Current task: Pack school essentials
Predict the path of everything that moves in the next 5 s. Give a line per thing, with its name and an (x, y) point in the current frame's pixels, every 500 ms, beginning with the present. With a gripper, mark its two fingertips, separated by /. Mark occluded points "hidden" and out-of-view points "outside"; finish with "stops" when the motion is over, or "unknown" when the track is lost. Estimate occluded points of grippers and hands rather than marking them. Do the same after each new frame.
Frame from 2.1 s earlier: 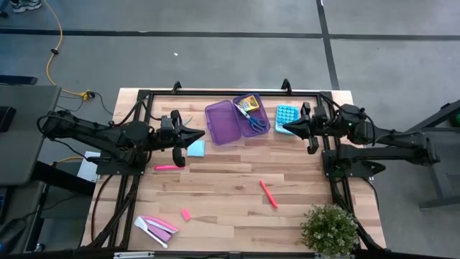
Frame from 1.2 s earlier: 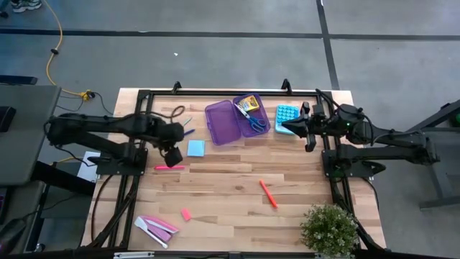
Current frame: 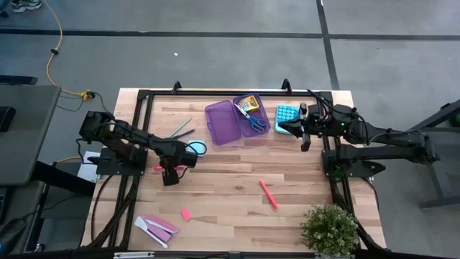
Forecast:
pink marker: (170, 168) (170, 168) (173, 167) (187, 161) (204, 144) (213, 128) (227, 121) (240, 115) (249, 114) (252, 116) (249, 120)
robot's left gripper: (166, 164)/(167, 173) (168, 166)/(168, 172) (169, 169)/(169, 169) (184, 165)/(184, 166) (209, 134)/(209, 135) (212, 132)/(212, 133) (212, 130)/(212, 131) (240, 118)/(241, 118) (256, 116)/(257, 116) (250, 118)/(251, 118) (248, 122)/(249, 122)
robot's right gripper: (278, 124)/(278, 124) (278, 123)/(278, 123) (278, 123)/(278, 123) (278, 124)/(278, 124) (277, 126)/(277, 126) (273, 133)/(273, 133) stops

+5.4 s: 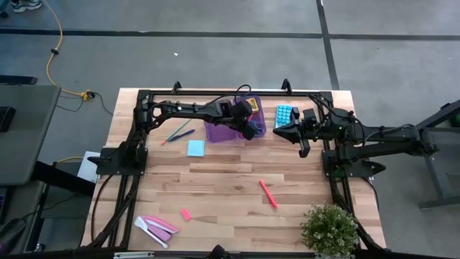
robot's left gripper: (245, 125)/(245, 125) (241, 127)/(241, 127) (239, 125)/(242, 128) (243, 109)/(247, 115) (244, 92)/(247, 101) (215, 124)/(215, 132) (199, 135)/(199, 142) (200, 132)/(200, 133) stops
robot's right gripper: (273, 131)/(273, 131) (273, 129)/(273, 129) (273, 129)/(273, 129) (273, 129)/(273, 129) (272, 131)/(272, 131) (272, 132)/(272, 132) (272, 132)/(272, 132) (272, 132)/(272, 132) (272, 131)/(272, 131) (273, 167)/(273, 167) (269, 184)/(274, 180)

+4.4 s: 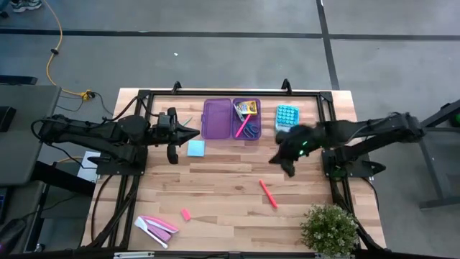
red-orange marker: (268, 194) (268, 194) (268, 194) (268, 194) (270, 193) (273, 185) (272, 169) (263, 152) (257, 141) (253, 128) (251, 120)
robot's right gripper: (271, 163)/(271, 163) (270, 183)/(274, 179) (265, 188)/(271, 184) (264, 191)/(268, 188) (266, 191)/(268, 189) (274, 180)/(274, 179) (263, 161)/(263, 160) (257, 139)/(257, 139) (257, 138)/(257, 138) (250, 125)/(250, 125) (250, 114)/(250, 114)

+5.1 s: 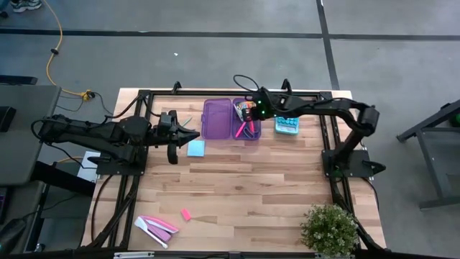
robot's left gripper: (200, 134)/(200, 134) (200, 133)/(200, 133) (200, 133)/(200, 133) (200, 133)/(200, 133) (200, 133)/(200, 133) (200, 133)/(200, 133) (200, 133)/(200, 133) (200, 132)/(200, 132) (204, 135)/(205, 139) (201, 154)/(199, 166) (191, 197)/(186, 207)
robot's right gripper: (250, 116)/(250, 116) (253, 116)/(254, 116) (252, 120)/(252, 120) (250, 120)/(254, 120) (254, 115)/(259, 112) (263, 126)/(264, 121) (272, 131)/(272, 124) (271, 130)/(272, 124) (271, 130)/(272, 124) (271, 129)/(271, 128) (271, 129)/(271, 129)

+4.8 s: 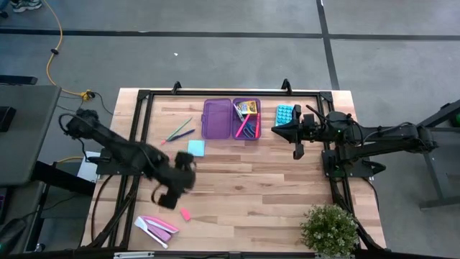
pink eraser: (185, 214) hidden hidden hidden hidden hidden hidden hidden (197, 145) (198, 122) (203, 126)
robot's left gripper: (192, 182)/(188, 193) (189, 209)/(183, 218) (190, 212)/(183, 220) (188, 210)/(182, 217) (188, 211)/(182, 218) (186, 214)/(184, 216) (187, 213)/(184, 216) (192, 194)/(190, 198) (201, 133)/(202, 137) (202, 126)/(202, 129) (205, 126)/(204, 130)

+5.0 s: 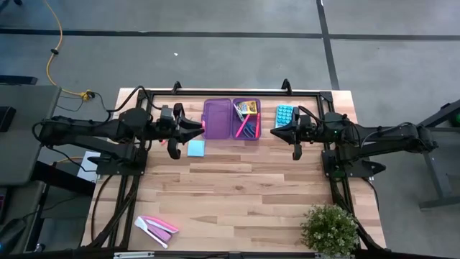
pink eraser: (203, 126) (215, 121) (239, 114) hidden hidden hidden (234, 126) stops
robot's left gripper: (205, 126)/(204, 130) (216, 119)/(216, 123) (239, 114)/(241, 116) (238, 122)/(240, 123) (236, 124)/(239, 124) (234, 123)/(239, 125) (236, 112)/(242, 114) (231, 97)/(232, 104) (201, 132)/(200, 136) (197, 135)/(197, 135) (197, 135)/(197, 135)

